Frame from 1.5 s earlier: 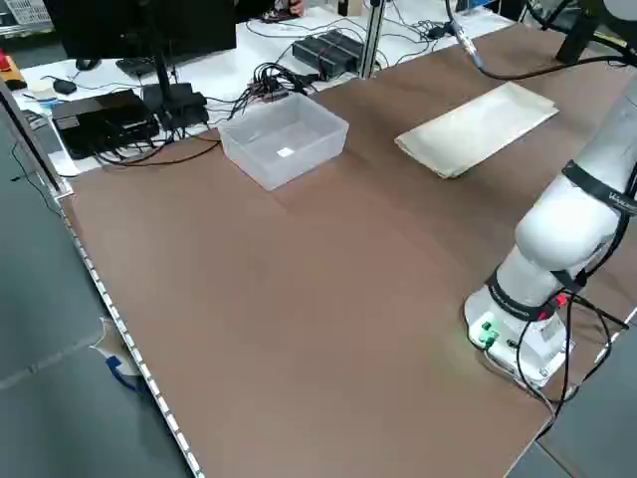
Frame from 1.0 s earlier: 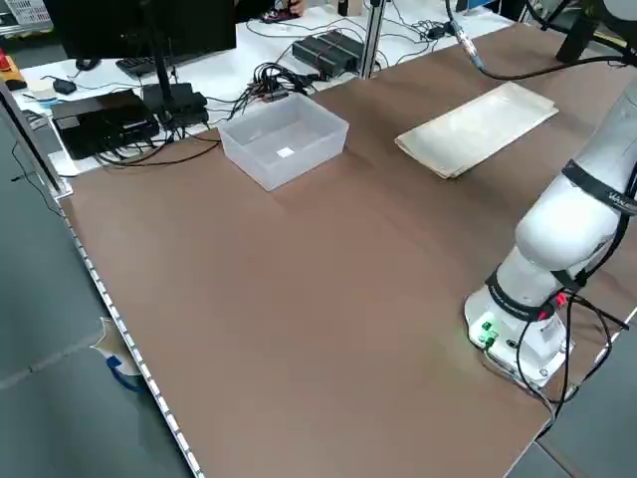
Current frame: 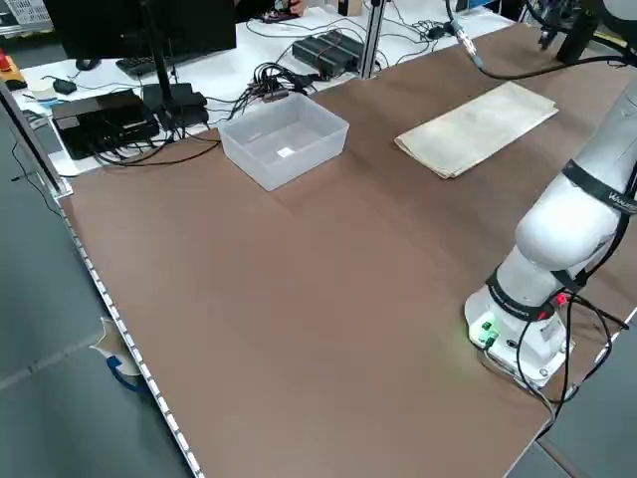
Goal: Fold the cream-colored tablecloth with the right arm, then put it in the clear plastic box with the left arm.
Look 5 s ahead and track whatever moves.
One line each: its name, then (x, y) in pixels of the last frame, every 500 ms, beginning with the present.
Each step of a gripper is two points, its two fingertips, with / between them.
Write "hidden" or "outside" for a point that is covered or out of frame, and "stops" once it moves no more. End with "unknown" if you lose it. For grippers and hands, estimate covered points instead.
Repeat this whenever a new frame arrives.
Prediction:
cream-colored tablecloth: (477, 128) (477, 128) (477, 128) (477, 128) (477, 128) (477, 128) (477, 128) (478, 127) (481, 124) (483, 121) (487, 116)
right gripper: (539, 43)/(544, 51) (534, 61)/(539, 70) (530, 80)/(534, 89) (528, 86)/(533, 93) (528, 90)/(533, 94) (527, 92)/(531, 95) (526, 95)/(529, 95) (526, 90)/(529, 90) (526, 80)/(529, 80) (527, 71)/(530, 71) (527, 61)/(530, 61)

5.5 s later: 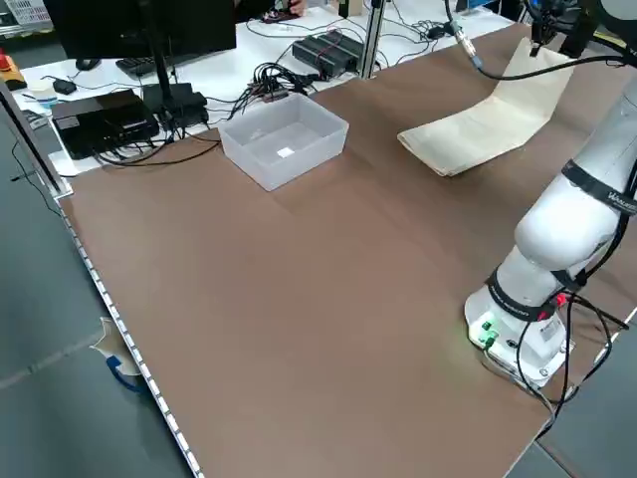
cream-colored tablecloth: (492, 115) (492, 111) (488, 111) (483, 114) (477, 119) (472, 124) (468, 127) (465, 129) (461, 132) (459, 136) (458, 141)
right gripper: (532, 56)/(535, 56) (531, 42)/(534, 42) (522, 42)/(525, 42) (508, 51)/(511, 53) (493, 62)/(496, 64) (479, 73)/(482, 75) (471, 86)/(474, 88) (468, 99)/(471, 101) (461, 106)/(464, 108) (455, 107)/(460, 111) (450, 103)/(458, 111)

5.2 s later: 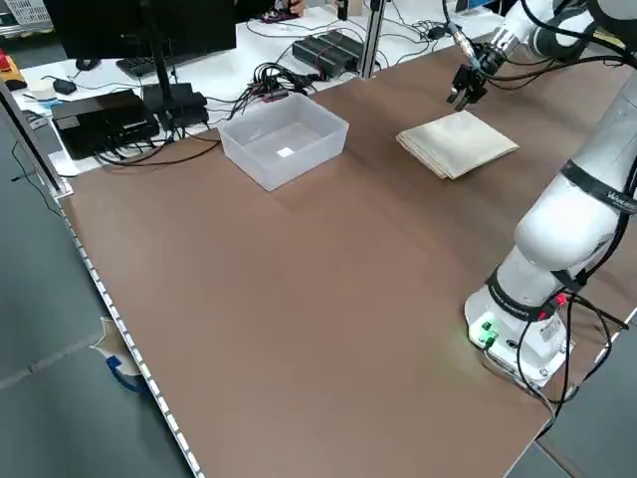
left gripper: outside outside (363, 44)/(397, 37) (375, 84)/(404, 69) (386, 115)/(411, 97) (396, 134)/(416, 115) (406, 153)/(420, 134) (411, 159)/(422, 142) (413, 158)/(423, 143) (415, 155)/(423, 144) (418, 148)/(423, 141)
right gripper: (448, 102)/(458, 111) (466, 64)/(478, 73) (483, 27)/(499, 35) outside outside outside outside outside outside outside outside

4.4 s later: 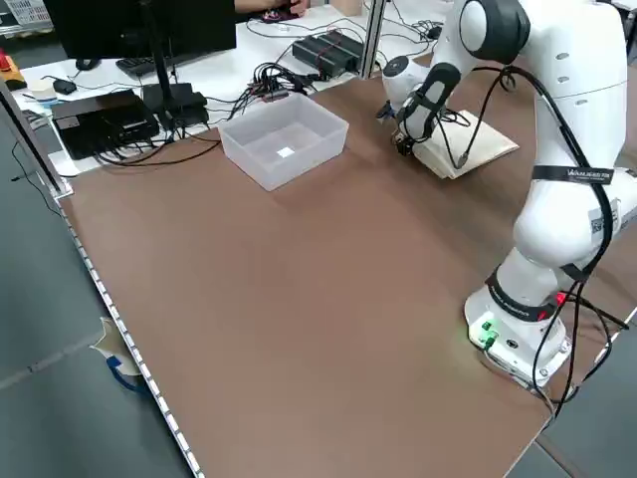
cream-colored tablecloth: (458, 143) (458, 142) (458, 141) (455, 140) (452, 139) (449, 138) (452, 134) (457, 131) (465, 128) stops
left gripper: (414, 156)/(423, 144) (417, 149)/(423, 141) (420, 142)/(423, 138) (420, 137)/(423, 134) (419, 132)/(422, 129) (419, 126)/(422, 124) (431, 116)/(434, 115) (441, 109)/(444, 108) (450, 109)/(453, 108) stops

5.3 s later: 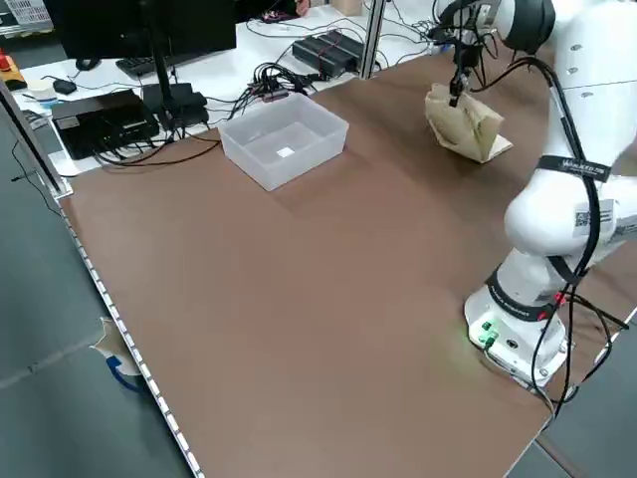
left gripper: (452, 107)/(455, 106) (457, 102)/(460, 102) (461, 101)/(464, 101) (464, 102)/(467, 102) (467, 103)/(470, 103) (472, 103)/(475, 103) (478, 104)/(481, 104) (484, 103)/(487, 102) (491, 102)/(494, 99) (489, 90)/(493, 87) (473, 82)/(479, 77)

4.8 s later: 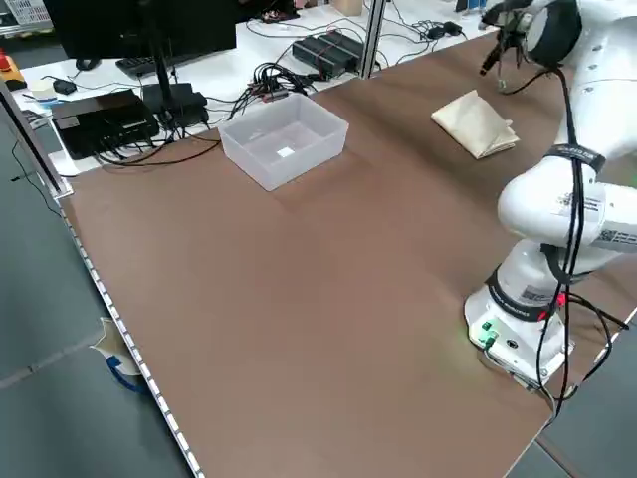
left gripper: (481, 75)/(486, 72) (462, 92)/(470, 84) (444, 110)/(454, 96) (436, 126)/(447, 107) (442, 138)/(454, 116) (447, 140)/(458, 118) (452, 141)/(463, 120) (456, 142)/(466, 123) (459, 137)/(465, 126) (462, 128)/(467, 120) (464, 119)/(468, 113)

